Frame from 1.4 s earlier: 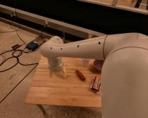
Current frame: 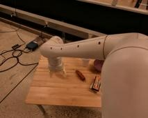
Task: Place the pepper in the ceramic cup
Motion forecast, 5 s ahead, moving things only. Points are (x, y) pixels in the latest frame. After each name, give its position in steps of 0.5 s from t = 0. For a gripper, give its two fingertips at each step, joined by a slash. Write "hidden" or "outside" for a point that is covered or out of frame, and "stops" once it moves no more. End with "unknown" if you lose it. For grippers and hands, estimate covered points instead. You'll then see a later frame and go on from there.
red pepper: (80, 75) (80, 75) (80, 75) (80, 75) (80, 75) (80, 75) (80, 75) (80, 75) (81, 76) (80, 76) (77, 71)
robot's right gripper: (51, 78)/(66, 76) (51, 78)/(66, 76) (51, 78)/(66, 76) (55, 78)/(69, 76) (69, 77)/(81, 73) (72, 76)/(82, 71) (72, 75)/(82, 71) (73, 76)/(82, 72) (74, 76)/(83, 73) (76, 76)/(81, 74) (74, 70)/(75, 69)

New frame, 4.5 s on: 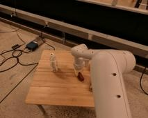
red pepper: (80, 76) (77, 71) (73, 61) (77, 55) (83, 51) (85, 52) (86, 54) (86, 56) (86, 56) (86, 57) (85, 57)
robot's right gripper: (76, 76)/(81, 74) (74, 70)/(75, 69) (71, 58)/(72, 58) (75, 52)/(76, 52) (82, 48)/(83, 48) (85, 50)/(85, 50) (85, 51)/(86, 51) (82, 53)/(88, 52) (79, 52)/(92, 51) (79, 53)/(92, 52) (77, 53)/(90, 52)

